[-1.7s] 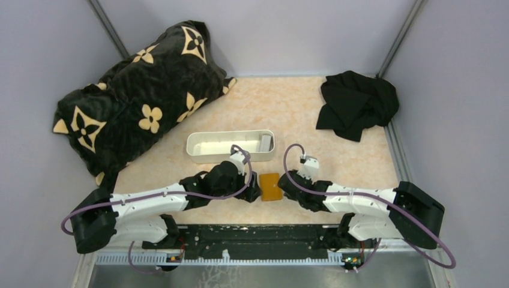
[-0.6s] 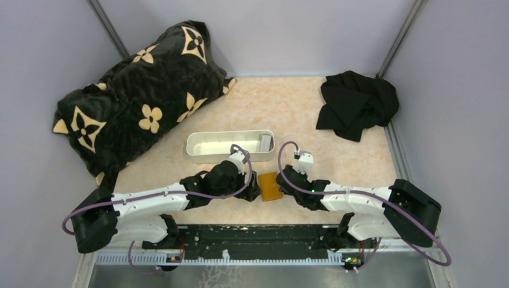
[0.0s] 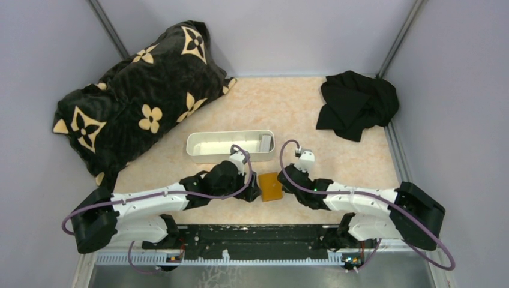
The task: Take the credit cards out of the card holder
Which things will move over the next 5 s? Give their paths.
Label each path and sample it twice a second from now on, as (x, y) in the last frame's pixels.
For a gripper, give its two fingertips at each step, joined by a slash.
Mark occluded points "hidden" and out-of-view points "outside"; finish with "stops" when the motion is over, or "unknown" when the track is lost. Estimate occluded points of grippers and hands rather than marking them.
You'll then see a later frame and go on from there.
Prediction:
robot's left gripper: (245, 184)/(261, 192) (239, 183)/(255, 191) (235, 183)/(252, 190) (243, 186)/(259, 195) (256, 179)/(272, 188) (271, 181)/(282, 188) (272, 180)/(283, 187) (272, 180)/(283, 187) (267, 183)/(278, 190) (262, 182)/(276, 191) (260, 187)/(273, 194)
robot's right gripper: (285, 179)/(285, 179) (279, 158)/(279, 158) (268, 168)/(268, 168) (297, 174)/(297, 174) (302, 184)/(302, 184) (302, 185)/(302, 185) (298, 177)/(299, 177) (287, 177)/(289, 178) (287, 185)/(288, 185) (293, 191)/(293, 191) (273, 178)/(273, 178)

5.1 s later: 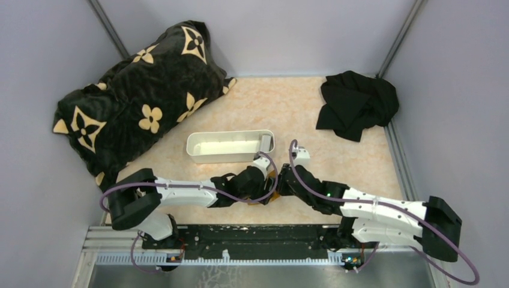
orange card holder: (263, 189) (265, 188) (267, 188) (269, 188) (271, 188) (272, 187) (273, 187) (272, 187) (272, 187) (272, 187) (277, 188)
robot's left gripper: (260, 187)/(273, 194) (256, 184)/(271, 192) (242, 190)/(256, 192) (252, 193)/(263, 193) (252, 195)/(264, 195) (260, 187)/(271, 187) (261, 184)/(272, 185) (257, 183)/(269, 184) (254, 191)/(266, 191) (259, 191)/(270, 192) (269, 186)/(280, 187)
robot's right gripper: (272, 181)/(272, 181) (274, 189)/(274, 189) (274, 189)/(279, 190) (272, 191)/(277, 192) (272, 192)/(278, 193) (273, 193)/(278, 194) (273, 192)/(278, 194) (273, 193)/(278, 194) (273, 193)/(279, 194) (273, 193)/(279, 194) (278, 193)/(283, 194)

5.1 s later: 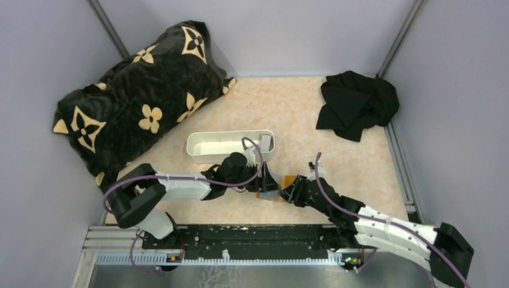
orange card holder: (278, 188) (285, 188) (288, 189) (292, 190) (286, 187) (277, 181) (276, 181) (287, 188) stops
robot's left gripper: (269, 187)/(281, 188) (274, 189)/(286, 191) (277, 187)/(288, 188) (289, 191)/(300, 193) (297, 189)/(308, 193) (285, 178)/(297, 181) (290, 180)/(302, 184) (302, 189)/(311, 194) (298, 191)/(307, 194) (288, 169)/(300, 176) (270, 173)/(284, 179)
robot's right gripper: (279, 192)/(284, 193) (298, 184)/(302, 185) (312, 190)/(316, 192) (311, 194)/(314, 196) (301, 193)/(303, 194) (284, 180)/(286, 182) (291, 183)/(293, 184) (308, 188)/(311, 189) (319, 169)/(321, 170) (308, 173)/(313, 175) (300, 188)/(301, 188)

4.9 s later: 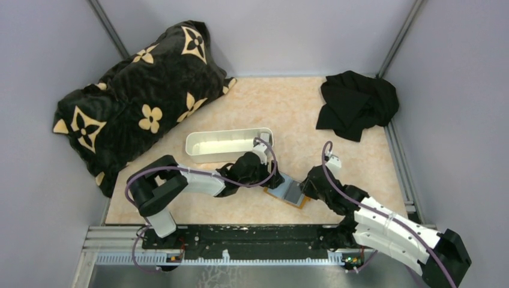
robot's left gripper: (270, 174)/(284, 180) (270, 175)/(284, 180) (269, 179)/(282, 184) (266, 189)/(272, 191) (263, 171)/(274, 174) (278, 184)/(288, 186) (285, 188)/(293, 188) (287, 188)/(294, 188) (288, 188)/(294, 187) (291, 186)/(293, 186) (292, 186)/(292, 186)

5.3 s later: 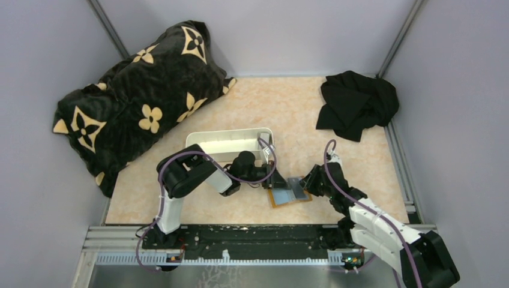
orange card holder: (289, 191) (287, 191) (286, 192) (283, 192) (280, 193) (280, 193) (281, 193) (281, 193) (278, 194) (272, 194) (270, 195)
robot's left gripper: (290, 186)/(290, 186) (287, 187)/(291, 186) (286, 187)/(289, 187) (280, 187)/(286, 186) (274, 187)/(282, 187) (269, 188)/(277, 188) (266, 192)/(275, 192) stops
robot's right gripper: (299, 183)/(301, 185) (302, 188)/(305, 189) (299, 189)/(302, 191) (298, 191)/(300, 192) (298, 191)/(300, 192) (298, 191)/(301, 192) (294, 189)/(297, 190) (295, 191)/(298, 192) (287, 189)/(291, 191) (281, 192)/(286, 193) (279, 191)/(283, 192)

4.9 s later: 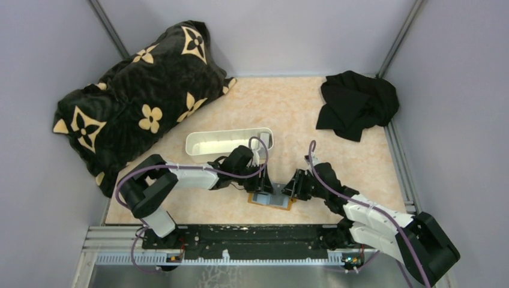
robot's left gripper: (267, 193)/(275, 193) (259, 191)/(268, 192) (252, 189)/(261, 191) stops
robot's right gripper: (280, 192)/(284, 193) (277, 190)/(281, 191) (277, 191)/(281, 192) (281, 192)/(285, 193) (285, 198)/(290, 199) (282, 198)/(287, 199) (286, 191)/(286, 191) (288, 185)/(288, 185) (284, 182)/(284, 182) (273, 180)/(273, 180) (269, 179)/(272, 179)

